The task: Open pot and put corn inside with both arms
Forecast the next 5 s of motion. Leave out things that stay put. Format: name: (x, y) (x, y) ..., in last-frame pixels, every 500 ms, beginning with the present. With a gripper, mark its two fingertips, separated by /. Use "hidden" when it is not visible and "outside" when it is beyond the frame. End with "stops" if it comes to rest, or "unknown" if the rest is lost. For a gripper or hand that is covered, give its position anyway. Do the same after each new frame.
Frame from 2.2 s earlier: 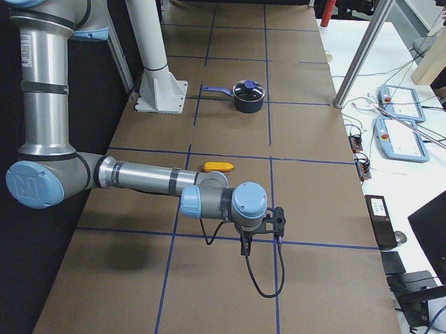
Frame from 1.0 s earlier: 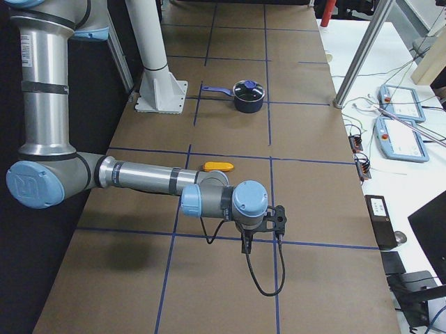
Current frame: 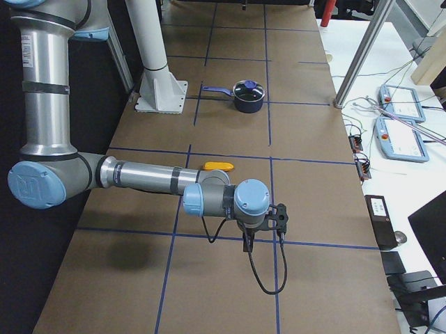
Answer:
robot's left gripper: (245, 4)/(243, 11) (240, 23)/(239, 31) (243, 44)/(243, 53) (245, 64)/(245, 73) (248, 72)/(248, 82) (249, 75)/(249, 85) (250, 79)/(250, 89) (250, 83)/(250, 92) (250, 84)/(249, 93) (248, 81)/(248, 90) (247, 82)/(247, 90)

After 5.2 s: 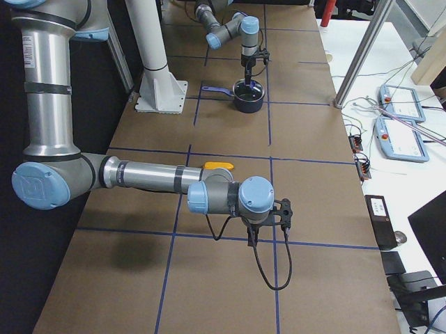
glass lid with blue knob: (249, 89) (249, 87) (249, 80) (249, 70) (248, 65) (247, 61) (248, 63) (248, 67) (246, 69) stops
robot's left gripper: (247, 82)/(247, 90) (247, 83)/(247, 89) (244, 76)/(244, 81) (246, 65)/(246, 70) (246, 53)/(246, 57) (244, 53)/(244, 58) (246, 60)/(246, 64) (246, 64)/(247, 67) (244, 65)/(245, 68) stops
robot's right gripper: (253, 212)/(252, 238) (253, 212)/(252, 238) (254, 211)/(253, 237) (256, 204)/(256, 230) (258, 187)/(258, 211) (260, 171)/(259, 193) (262, 154)/(260, 174) (258, 148)/(256, 166) (254, 148)/(251, 166) (249, 152)/(246, 169) (244, 152)/(242, 169)

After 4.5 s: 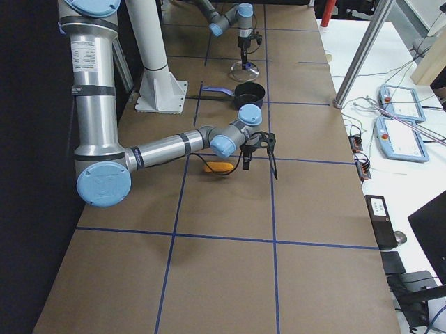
yellow corn cob: (218, 167) (218, 167) (218, 167) (218, 167) (218, 167) (218, 167) (219, 161) (221, 151) (237, 122) (245, 100) (247, 93)
robot's left gripper: (242, 66)/(243, 70) (241, 66)/(242, 70) (241, 63)/(242, 68) (240, 61)/(241, 67) (241, 59)/(241, 64) (240, 52)/(241, 57) (244, 40)/(247, 46) (250, 27)/(251, 34) (254, 14)/(251, 21) (258, 5)/(254, 12) (258, 2)/(254, 8)
robot's right gripper: (249, 151)/(247, 168) (245, 152)/(242, 169) (241, 151)/(239, 168) (229, 152)/(227, 168) (220, 159)/(218, 174) (219, 161)/(217, 172) (218, 162)/(217, 169) (222, 147)/(221, 154) (236, 124)/(236, 131) (246, 96)/(246, 101) (247, 87)/(246, 92)

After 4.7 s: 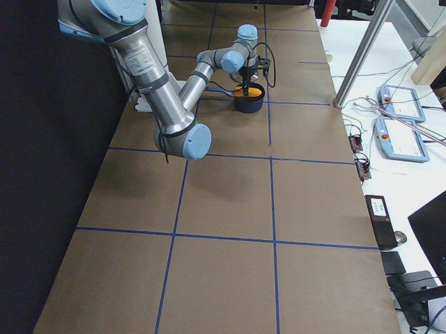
yellow corn cob: (247, 91) (247, 94) (247, 98) (247, 100) (247, 100) (247, 100) hidden hidden (247, 100) stops
robot's left gripper: (258, 3)/(254, 9) (258, 1)/(254, 8) (258, 2)/(254, 8) (257, 1)/(253, 7) outside/(253, 5) outside/(250, 2) outside outside stops
robot's right gripper: (247, 90)/(246, 95) (247, 86)/(247, 91) (250, 85)/(249, 91) (251, 78)/(249, 90) (256, 79)/(254, 92) (263, 97)/(263, 111) (269, 125)/(272, 141) (270, 155)/(274, 174) (261, 190)/(265, 213) (247, 212)/(249, 237) (247, 218)/(247, 244)

